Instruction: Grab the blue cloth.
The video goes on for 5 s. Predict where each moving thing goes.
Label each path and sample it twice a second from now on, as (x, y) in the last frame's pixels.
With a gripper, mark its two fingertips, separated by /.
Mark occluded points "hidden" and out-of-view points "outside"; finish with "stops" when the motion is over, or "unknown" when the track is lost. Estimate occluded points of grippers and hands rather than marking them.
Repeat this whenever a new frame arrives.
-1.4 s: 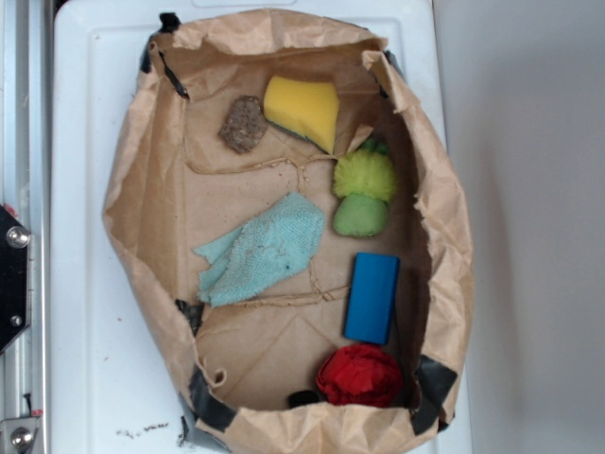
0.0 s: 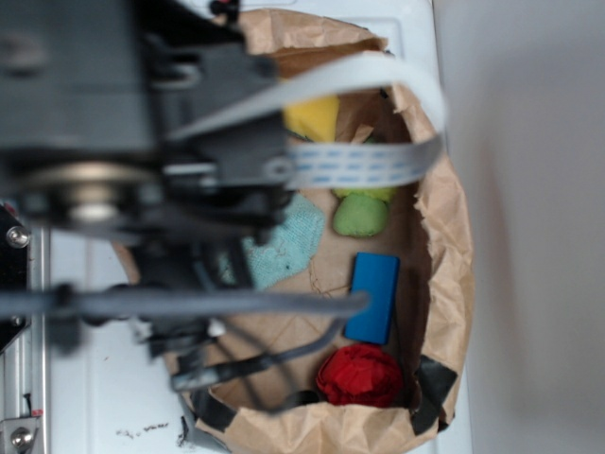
black robot gripper: (175, 184)/(216, 312) (189, 184)/(228, 301) (204, 184)/(241, 290) (216, 184)/(251, 282) (216, 184)/(251, 282) (242, 174)/(281, 266) (250, 182)/(291, 272) (246, 186)/(283, 276) (245, 194)/(285, 286) (248, 207)/(293, 301) (251, 219)/(301, 315)

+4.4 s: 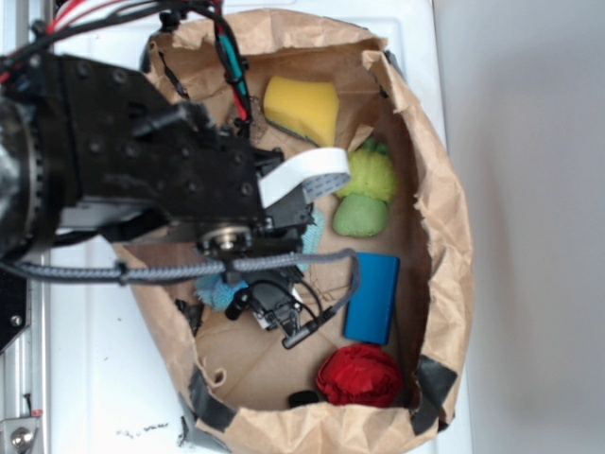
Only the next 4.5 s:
light blue cloth: (263, 251) (263, 251) (263, 251) (263, 251) (263, 251) (268, 252) (272, 253) (274, 239) (285, 201) (297, 172)
small black foam cap: (303, 400) (303, 400) (303, 400) (302, 395) (297, 361) (297, 358) stops
black robot gripper: (248, 204)/(291, 298) (251, 217)/(299, 312) (257, 236)/(309, 332) (259, 236)/(312, 333) (255, 236)/(305, 328) (257, 251)/(290, 313) (259, 266)/(274, 297) (257, 237)/(269, 267) (261, 184)/(268, 214) (262, 145)/(267, 177)

